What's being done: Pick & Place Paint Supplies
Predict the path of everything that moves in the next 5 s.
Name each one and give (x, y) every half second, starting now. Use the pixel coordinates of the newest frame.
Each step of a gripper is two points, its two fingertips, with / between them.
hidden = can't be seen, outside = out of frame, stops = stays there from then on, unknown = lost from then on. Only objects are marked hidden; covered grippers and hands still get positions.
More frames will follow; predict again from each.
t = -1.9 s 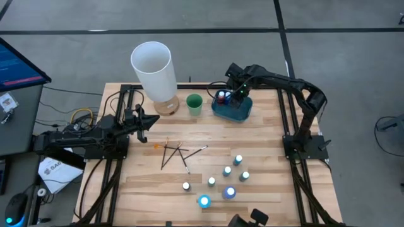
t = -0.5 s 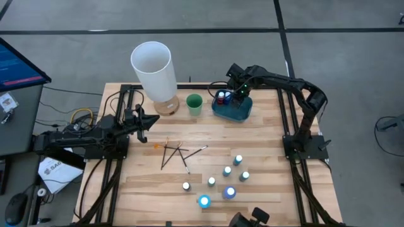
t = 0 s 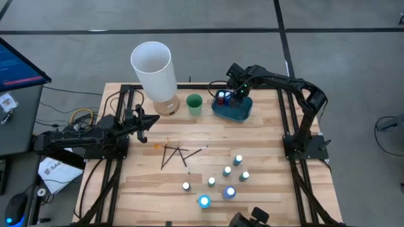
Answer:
robot's right gripper: (235, 100)/(238, 96) (242, 103)/(246, 96) (244, 134)/(248, 126) (236, 154)/(238, 145) (238, 156)/(240, 147) (236, 157)/(238, 149) (237, 162)/(238, 153) (237, 162)/(238, 152) (239, 160)/(240, 151) (237, 162)/(238, 153) (237, 161)/(237, 153)

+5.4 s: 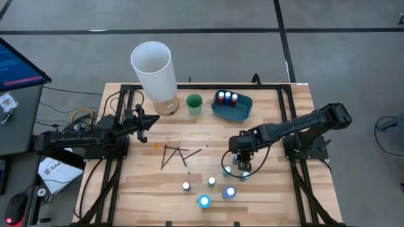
small light blue paint bottle: (236, 159) (233, 121) hidden hidden hidden hidden hidden hidden hidden hidden (239, 102)
robot's right gripper: (236, 158)/(237, 153) (231, 122)/(232, 118) (241, 104)/(243, 101) (239, 103)/(241, 100) (238, 102)/(240, 98) (238, 100)/(240, 97) (238, 100)/(240, 97) (237, 100)/(239, 97) (238, 102)/(241, 97) (242, 100)/(245, 94) (245, 127)/(248, 119)

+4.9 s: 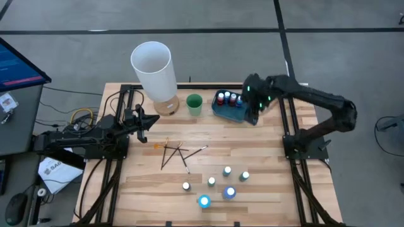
small teal paint bottle: (244, 177) (244, 177) hidden hidden hidden hidden hidden hidden (244, 108) (245, 105) (246, 104)
robot's right gripper: (245, 117)/(248, 110) (240, 164)/(241, 156) (242, 174)/(242, 164) (242, 174)/(243, 165) (244, 179)/(245, 169) (246, 178)/(246, 169) (247, 177)/(247, 172) (249, 153)/(250, 148) (248, 114)/(250, 110) (247, 106)/(248, 102) (246, 104)/(248, 100)

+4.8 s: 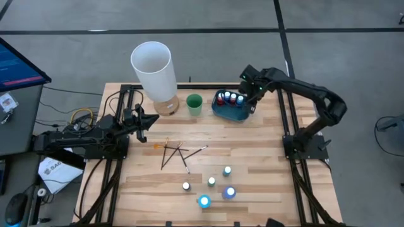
robot's right gripper: (247, 104)/(248, 100) (246, 104)/(247, 100) (245, 103)/(247, 99) (245, 103)/(248, 99) (243, 99)/(246, 92) (234, 133)/(234, 125) (231, 172)/(228, 163) (230, 189)/(227, 179) (228, 197)/(224, 187) (230, 198)/(227, 188) (231, 195)/(229, 189)

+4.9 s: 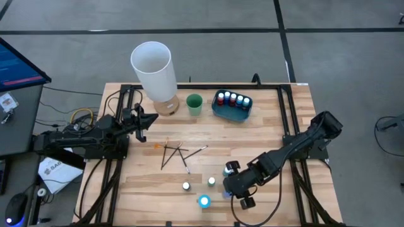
large indigo paint bottle: (229, 192) hidden (242, 143) (233, 122) (226, 106) (224, 102) (222, 102) stops
robot's right gripper: (231, 195)/(229, 189) (239, 188)/(238, 182) (246, 165)/(245, 159) (236, 116)/(238, 110) (227, 101)/(228, 96) (223, 100)/(224, 95) (220, 99)/(221, 94) (218, 97)/(219, 92) (217, 97)/(218, 90) (213, 111)/(213, 101) (214, 171)/(207, 160)

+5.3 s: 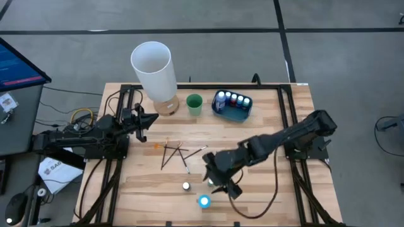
large cyan paint bottle: (204, 201) (204, 202) (203, 203) (203, 204) (203, 204) (203, 201) (205, 195) (215, 148) (230, 105) (234, 94) (232, 98)
robot's right gripper: (211, 193)/(204, 181) (203, 203)/(196, 193) (206, 209)/(198, 198) (205, 212)/(197, 201) (203, 213)/(196, 202) (204, 209)/(200, 203) (204, 206)/(200, 201) (217, 154)/(215, 148) (235, 93)/(237, 88) (231, 93)/(234, 89) (231, 97)/(234, 94)

